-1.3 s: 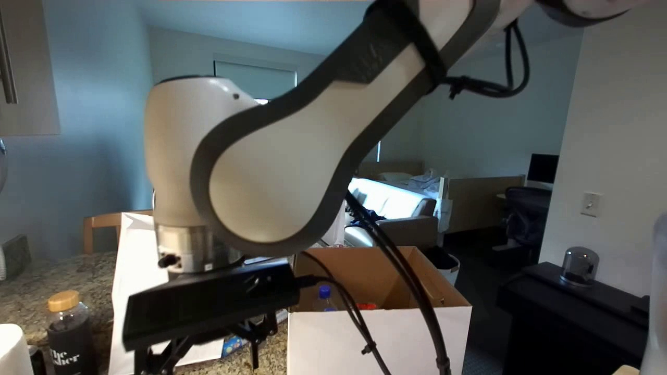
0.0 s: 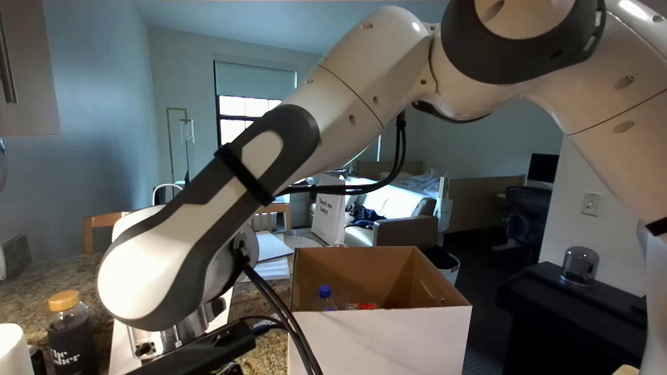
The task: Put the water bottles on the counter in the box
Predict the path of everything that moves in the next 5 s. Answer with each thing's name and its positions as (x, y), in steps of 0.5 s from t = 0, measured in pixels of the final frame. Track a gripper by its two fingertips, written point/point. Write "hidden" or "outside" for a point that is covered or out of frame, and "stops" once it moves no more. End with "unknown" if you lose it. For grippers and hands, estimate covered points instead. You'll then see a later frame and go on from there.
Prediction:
clear water bottle with blue cap: hidden hidden hidden hidden hidden (212, 324) (273, 219) (347, 200) (390, 243) (373, 284) hidden
gripper: outside outside outside outside outside (221, 287)/(194, 291) (283, 180)/(267, 176) (368, 171)/(357, 166) (395, 230)/(387, 224) (372, 268)/(367, 261) (368, 305)/(362, 299)

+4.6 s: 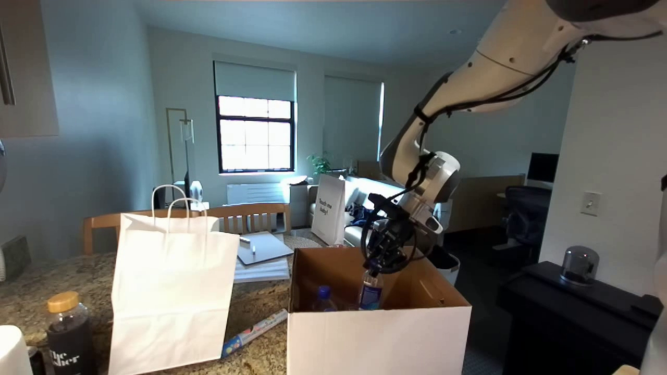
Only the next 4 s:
gripper: (371, 275)/(366, 268) (368, 311)/(361, 305) (365, 327)/(359, 322) (371, 329)/(357, 319) (378, 302)/(360, 286) (382, 260)/(358, 241) (394, 224)/(356, 213) (418, 177)/(369, 181) (436, 161)/(394, 171)

